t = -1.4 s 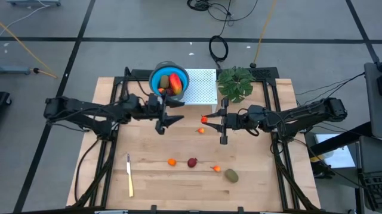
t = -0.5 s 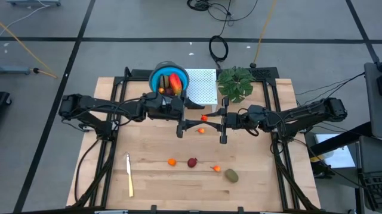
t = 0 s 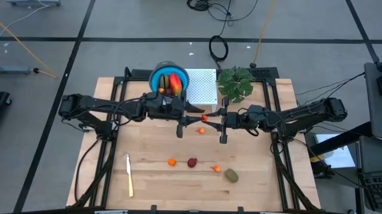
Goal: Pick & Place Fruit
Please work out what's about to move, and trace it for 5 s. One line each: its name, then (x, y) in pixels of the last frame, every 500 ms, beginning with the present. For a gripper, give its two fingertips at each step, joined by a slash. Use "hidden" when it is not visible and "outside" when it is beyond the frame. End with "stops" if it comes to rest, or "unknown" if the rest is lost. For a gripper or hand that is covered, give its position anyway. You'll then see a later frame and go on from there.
small red fruit: (204, 118) (202, 113) (200, 108) (194, 101) (180, 90) (166, 80) hidden hidden hidden hidden hidden
robot's left gripper: (205, 112)/(204, 118) (205, 113)/(205, 114) (204, 111)/(204, 111) (193, 92)/(193, 92) (175, 79)/(175, 79) (165, 81)/(165, 81) (163, 81)/(163, 82) (162, 81)/(164, 82) (162, 73)/(167, 78) (167, 89)/(169, 96) (176, 119)/(177, 126)
robot's right gripper: (202, 120)/(203, 116) (202, 120)/(203, 115) (202, 127)/(203, 118) (203, 129)/(204, 120) (204, 126)/(204, 124) (208, 128)/(208, 128) (222, 127)/(222, 126) (228, 123)/(228, 123) stops

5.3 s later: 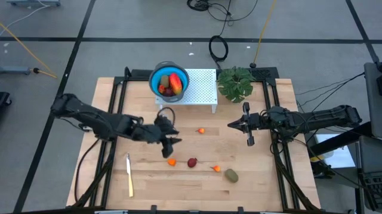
robot's left gripper: (180, 133)/(182, 140) (175, 155)/(179, 159) (170, 157)/(175, 160) (168, 160)/(176, 165) (168, 159)/(177, 165) (168, 157)/(177, 164) (168, 157)/(177, 163) (168, 156)/(177, 162) (168, 158)/(175, 163) (176, 158)/(181, 161) (196, 150)/(199, 154)
robot's right gripper: (227, 125)/(227, 125) (227, 125)/(227, 125) (228, 125)/(228, 125) (230, 126)/(230, 126) (236, 131)/(236, 131) (242, 128)/(242, 128) stops

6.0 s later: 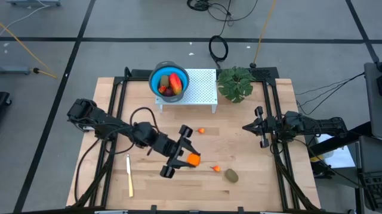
small orange: (193, 160) (199, 137) (196, 104) (184, 84) (175, 80) (171, 80) (171, 81) (169, 84) stops
robot's left gripper: (199, 157)/(195, 167) (206, 131)/(205, 140) (202, 98)/(204, 103) (185, 78)/(190, 82) (175, 78)/(179, 82) (170, 77)/(175, 81) (169, 80)/(173, 84) (167, 73)/(175, 81) (172, 82)/(180, 88) (167, 122)/(174, 127) (164, 137)/(172, 141)

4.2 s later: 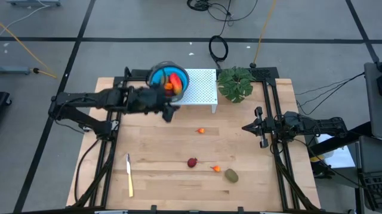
dark red pomegranate: (192, 162) (192, 162) (192, 162) hidden hidden hidden hidden hidden hidden hidden (203, 148)
robot's left gripper: (173, 99)/(180, 106) (163, 131)/(170, 136) (173, 143)/(181, 149) (195, 156)/(198, 167) (193, 156)/(196, 167) (191, 156)/(195, 166) (192, 156)/(194, 166) (194, 157)/(196, 167) (194, 160)/(196, 167) (199, 155)/(202, 163) (210, 137)/(211, 148)

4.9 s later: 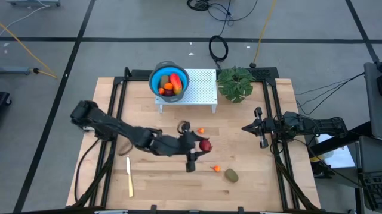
dark red pomegranate: (205, 146) (195, 156) (173, 171) (177, 166) (186, 134) (193, 109) (192, 104) (182, 89) (173, 74) (166, 74) (162, 77)
robot's left gripper: (209, 140)/(211, 151) (210, 145)/(208, 158) (177, 169)/(173, 183) (183, 161)/(178, 176) (198, 108)/(198, 115) (198, 105)/(201, 111) (193, 97)/(201, 104) (194, 82)/(200, 88) (174, 68)/(181, 73) (161, 73)/(167, 78) (159, 74)/(166, 79)

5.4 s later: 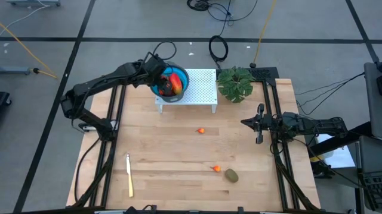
robot's left gripper: (159, 77)/(166, 81) (159, 77)/(165, 82) (159, 77)/(165, 82) (158, 74)/(166, 81) (165, 80)/(174, 87) (178, 107)/(185, 117) (187, 125)/(192, 136) (189, 128)/(192, 139) (191, 122)/(193, 133) (187, 120)/(189, 132) (174, 119)/(176, 131)
robot's right gripper: (241, 122)/(241, 122) (241, 122)/(241, 122) (241, 122)/(241, 122) (241, 122)/(241, 122) (241, 122)/(241, 122) (241, 122)/(241, 122) (241, 128)/(241, 128) (241, 140)/(241, 140) (234, 152)/(234, 152) (231, 154)/(231, 154) (230, 158)/(230, 158)

